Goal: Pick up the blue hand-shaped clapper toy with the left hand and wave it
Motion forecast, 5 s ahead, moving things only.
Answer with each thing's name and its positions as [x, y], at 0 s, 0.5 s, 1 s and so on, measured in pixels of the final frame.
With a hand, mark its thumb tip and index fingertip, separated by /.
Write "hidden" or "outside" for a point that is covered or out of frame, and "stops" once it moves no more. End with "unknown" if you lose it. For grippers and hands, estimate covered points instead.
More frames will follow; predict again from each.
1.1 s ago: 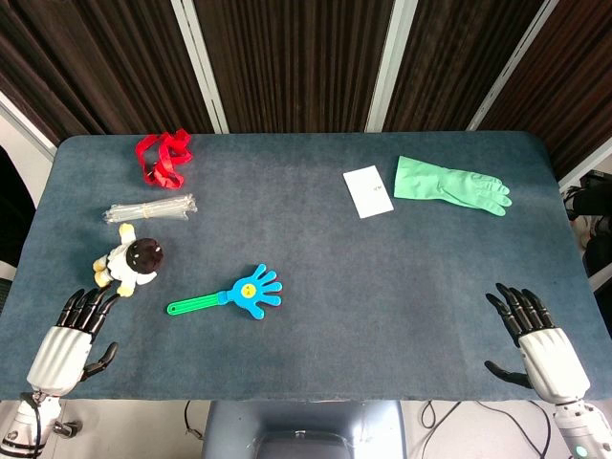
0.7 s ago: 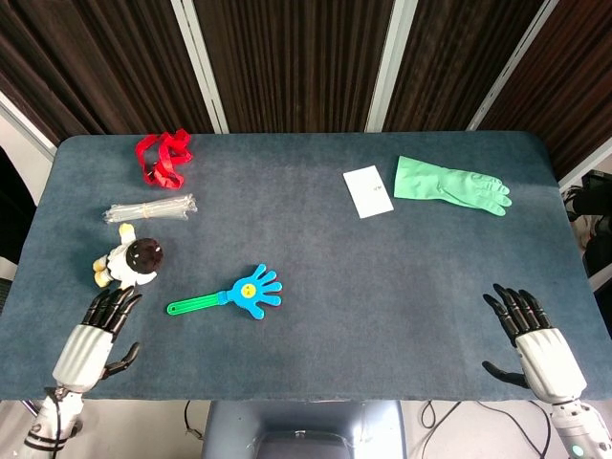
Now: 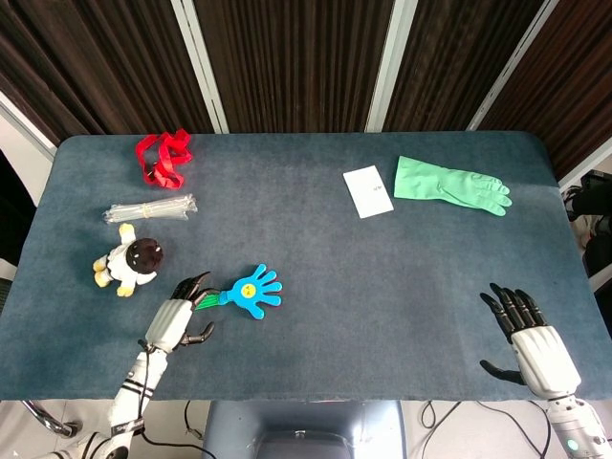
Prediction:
blue hand-shaped clapper toy: [236, 296] [236, 296] [236, 295] [236, 294] [232, 290] [233, 285] [232, 276] [218, 264] [196, 245] [219, 264] [232, 283]
left robot hand: [211, 324]/[219, 291] [216, 312]/[218, 285] [220, 309]/[224, 287] [221, 306]/[224, 290] [218, 303]/[221, 287] [218, 299]/[220, 282] [216, 295]/[217, 277] [202, 286]/[204, 265] [181, 268]/[182, 246] [200, 280]/[205, 260] [210, 297]/[216, 277]

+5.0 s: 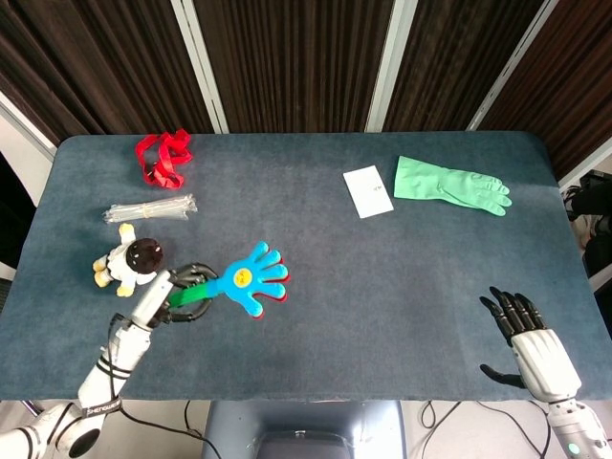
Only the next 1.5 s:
blue hand-shaped clapper toy: [232, 284] [243, 297] [234, 302] [235, 305]
left robot hand: [210, 298]/[217, 278] [223, 310]/[229, 291] [214, 311]/[225, 290] [204, 308]/[214, 264]

